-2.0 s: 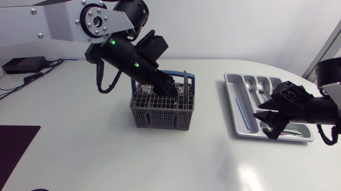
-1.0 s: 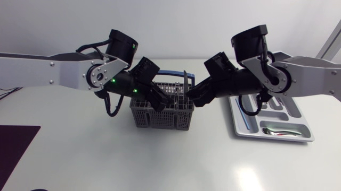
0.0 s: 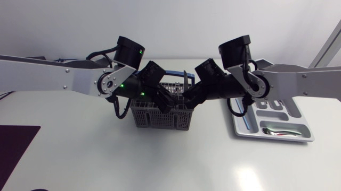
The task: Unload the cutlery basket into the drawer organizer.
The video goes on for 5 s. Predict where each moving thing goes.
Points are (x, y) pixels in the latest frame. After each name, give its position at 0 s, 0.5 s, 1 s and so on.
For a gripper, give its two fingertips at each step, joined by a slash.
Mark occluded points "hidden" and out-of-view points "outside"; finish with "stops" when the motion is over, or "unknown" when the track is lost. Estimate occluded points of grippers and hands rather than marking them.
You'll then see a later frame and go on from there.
silver table knife: (186, 97) (186, 97) (190, 96) (192, 92) (195, 89) (197, 82) (199, 74) (201, 67) (227, 62) (260, 68) (291, 76)
robot's left gripper: (169, 97)/(182, 110) (167, 99)/(181, 111) (166, 98)/(180, 110) (168, 98)/(182, 111) (169, 99)/(183, 112) (172, 101)/(186, 114) (172, 101)/(187, 114) (172, 101)/(187, 114) (176, 95)/(191, 110) (184, 96)/(199, 115) (184, 96)/(199, 115)
robot's right gripper: (182, 95)/(185, 93) (184, 95)/(185, 95) (186, 92)/(186, 92) (188, 89)/(188, 89) (192, 86)/(192, 86) (193, 82)/(193, 82) (194, 74)/(194, 74) (198, 66)/(198, 66) (227, 55)/(227, 55) (261, 67)/(261, 67) (290, 72)/(290, 72)

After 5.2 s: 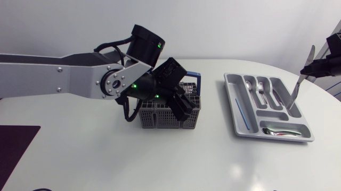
silver table knife: (302, 78) (308, 85) (303, 89) (294, 84) (286, 83) (283, 90) (279, 97) stops
robot's left gripper: (184, 96)/(199, 115) (185, 98)/(199, 118) (186, 100)/(200, 121) (186, 101)/(201, 122) (186, 101)/(200, 122) (185, 100)/(200, 121) (183, 94)/(199, 115) (174, 82)/(191, 103) (135, 75)/(153, 93) (119, 90)/(134, 105) (124, 99)/(137, 113)
robot's right gripper: (299, 73)/(299, 73) (308, 82)/(308, 82) (302, 87)/(302, 87) (291, 81)/(291, 81) (285, 81)/(285, 81) (283, 88)/(283, 88) (283, 91)/(286, 90) (288, 73)/(296, 72) (245, 65)/(254, 61) (211, 92)/(218, 87) (200, 111)/(206, 105)

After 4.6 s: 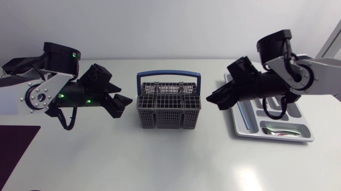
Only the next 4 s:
robot's left gripper: (121, 93)/(136, 108) (125, 101)/(138, 115) (128, 103)/(141, 118) (106, 79)/(123, 94) (77, 78)/(99, 93) (56, 83)/(83, 95) (49, 87)/(78, 97) (45, 104)/(75, 111) (46, 119)/(75, 121)
robot's right gripper: (206, 100)/(213, 95) (199, 111)/(206, 106) (198, 113)/(204, 108) (214, 94)/(222, 88) (238, 92)/(258, 81) (261, 94)/(290, 82) (277, 93)/(312, 86) (273, 107)/(307, 104) (268, 118)/(299, 118)

